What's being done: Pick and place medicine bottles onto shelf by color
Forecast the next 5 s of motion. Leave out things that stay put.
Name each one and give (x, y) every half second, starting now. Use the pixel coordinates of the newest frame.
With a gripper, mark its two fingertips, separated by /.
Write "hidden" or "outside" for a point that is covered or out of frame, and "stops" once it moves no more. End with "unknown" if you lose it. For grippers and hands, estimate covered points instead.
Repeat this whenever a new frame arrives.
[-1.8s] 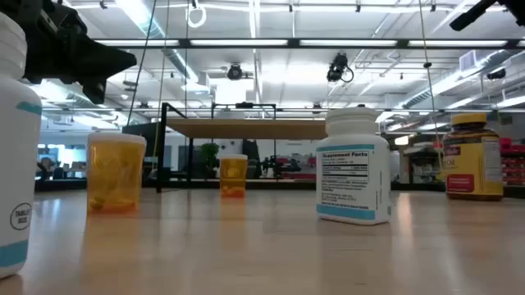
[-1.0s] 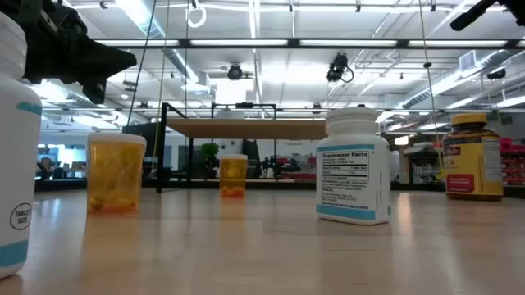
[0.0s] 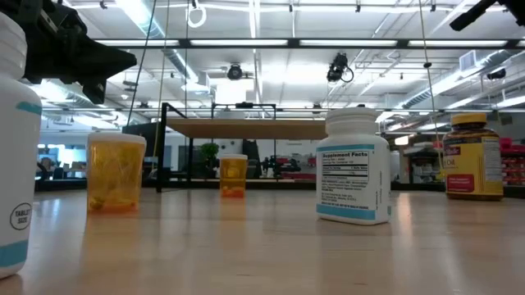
robot's left gripper: (138, 65)/(136, 62) (137, 64)/(136, 62) (133, 9)/(132, 6) outside outside outside outside outside outside outside outside
robot's right gripper: outside outside outside outside outside outside outside outside (336, 21)/(348, 43) (415, 64)/(429, 80) (444, 83)/(462, 92)

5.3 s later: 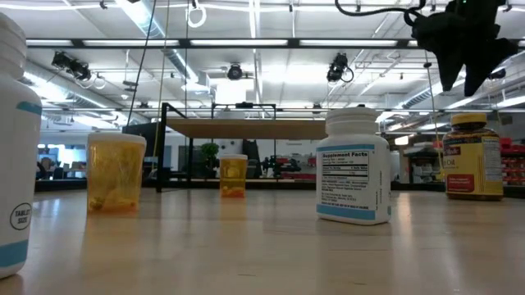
robot's left gripper: outside outside (182, 8)/outside (177, 13)/outside (131, 65)/(145, 58) (103, 101)/(105, 97) (105, 107)/(92, 100) (111, 126)/(96, 121) (121, 135)/(102, 132) (115, 146)/(94, 146) (116, 154)/(94, 155)

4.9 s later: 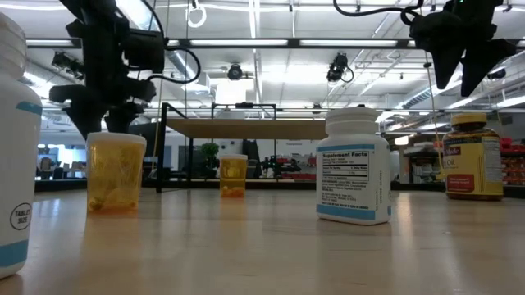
white bottle with pink label: hidden hidden hidden hidden (112, 121) (132, 117) (164, 111) (196, 105) (203, 106) (204, 109) (204, 111)
robot's left gripper: (119, 151)/(97, 152) (125, 153)/(108, 155) (116, 154)/(98, 155) (115, 154)/(103, 155) (107, 139)/(100, 138) (148, 67)/(145, 63) (187, 60)/(185, 58) (205, 89)/(205, 89) (205, 96)/(205, 96) (206, 102)/(207, 102) (206, 105)/(206, 104)
robot's right gripper: (442, 90)/(466, 96) (438, 89)/(462, 96) (438, 88)/(464, 96) (439, 88)/(464, 96) (442, 86)/(467, 95) (439, 86)/(464, 95) (439, 85)/(463, 95) (411, 77)/(435, 92) stops

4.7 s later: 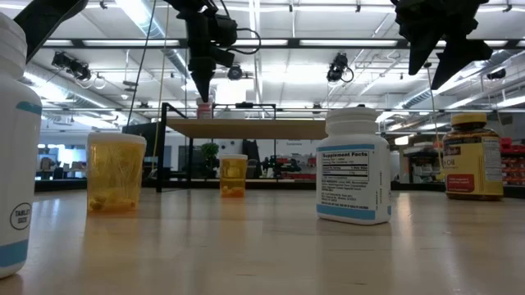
robot's left gripper: (206, 102)/(206, 101) (206, 105)/(207, 105) (207, 106)/(208, 106) (205, 105)/(207, 105) (203, 100)/(206, 101) (209, 68)/(214, 67) (221, 45)/(241, 36) (209, 82)/(242, 77) (210, 113)/(247, 108) (220, 133)/(259, 129) (215, 151)/(255, 151)

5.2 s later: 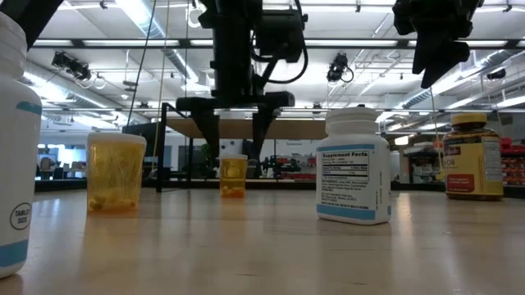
amber pill bottle with white cap: (233, 176) (233, 176) (233, 176) (233, 176) (234, 140) (235, 103) (230, 75) (215, 58) (191, 77) (192, 85) (194, 90)
robot's left gripper: (215, 157)/(254, 158) (214, 165)/(253, 168) (215, 166)/(251, 169) (218, 166)/(248, 169) (221, 166)/(245, 168) (215, 113)/(232, 112) (230, 61)/(235, 54) (215, 52)/(214, 46) (188, 79)/(186, 74) (194, 83)/(192, 79) (197, 90)/(196, 87)
robot's right gripper: (417, 74)/(425, 89) (418, 73)/(426, 88) (418, 73)/(426, 88) (418, 73)/(426, 88) (418, 73)/(427, 88) (417, 73)/(427, 88) (417, 73)/(427, 88) (413, 74)/(428, 89) (408, 75)/(429, 89) (407, 76)/(429, 90) (404, 74)/(426, 89)

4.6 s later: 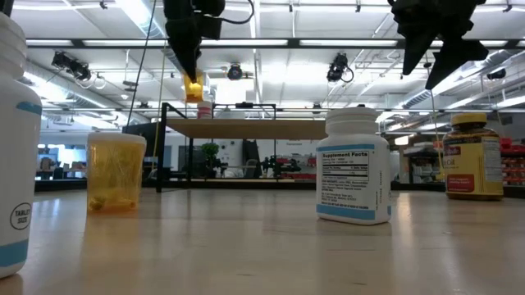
amber pill bottle with white cap: (194, 86) (194, 91) (195, 96) (195, 102) (195, 103) (194, 105) stops
robot's left gripper: (196, 83)/(195, 79) (196, 91)/(195, 88) (197, 94)/(195, 92) (197, 97)/(195, 94) (196, 97)/(193, 94) (198, 99)/(195, 97) (196, 100)/(194, 97) (191, 97)/(190, 96) (192, 91)/(189, 89) (196, 77)/(196, 75) (185, 80)/(198, 77)

